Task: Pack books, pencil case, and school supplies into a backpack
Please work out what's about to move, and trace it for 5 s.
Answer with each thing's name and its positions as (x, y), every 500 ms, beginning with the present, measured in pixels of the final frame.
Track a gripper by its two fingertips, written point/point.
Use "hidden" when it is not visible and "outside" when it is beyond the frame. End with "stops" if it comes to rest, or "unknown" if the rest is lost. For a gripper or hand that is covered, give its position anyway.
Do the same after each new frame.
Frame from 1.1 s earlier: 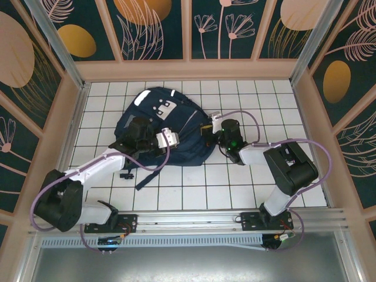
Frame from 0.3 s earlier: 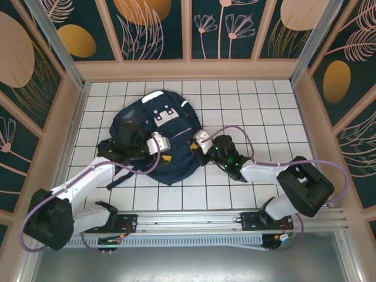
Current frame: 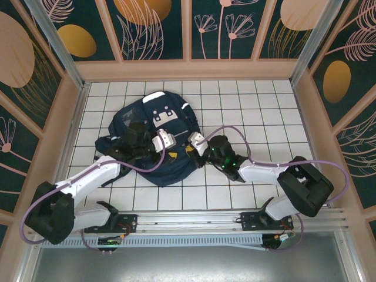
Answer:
navy blue backpack: (154, 139) (158, 141) (161, 143) (163, 146) (163, 145) (162, 144) (161, 142) (161, 142) (167, 141) (191, 136) (198, 135)
left gripper: (177, 155)/(172, 147) (176, 156)/(173, 150) (174, 157)/(173, 153) (171, 160)/(171, 157) (167, 155)/(165, 151) (155, 132)/(139, 128) (143, 108)/(114, 104) (137, 114)/(116, 109) (143, 135)/(140, 128) (171, 133)/(169, 125) (154, 125)/(141, 122)
right gripper: (186, 149)/(188, 146) (200, 135)/(203, 132) (208, 130)/(212, 126) (196, 155)/(198, 145) (195, 147)/(199, 144) (209, 126)/(222, 121) (222, 104)/(245, 98) (210, 108)/(226, 102) (192, 125)/(193, 118) (217, 123)/(225, 118) (245, 120)/(273, 121)

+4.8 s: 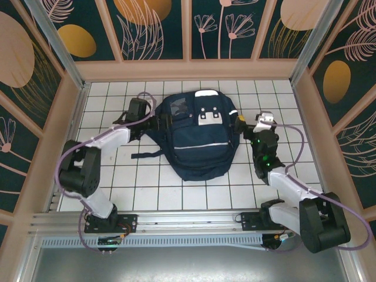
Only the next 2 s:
left gripper: (172, 125)/(170, 116) (128, 125)/(97, 130) (126, 129)/(95, 135) (125, 127)/(95, 133) (125, 126)/(94, 132)
right gripper: (240, 116)/(267, 116) (252, 125)/(283, 129) (256, 125)/(284, 130) stops

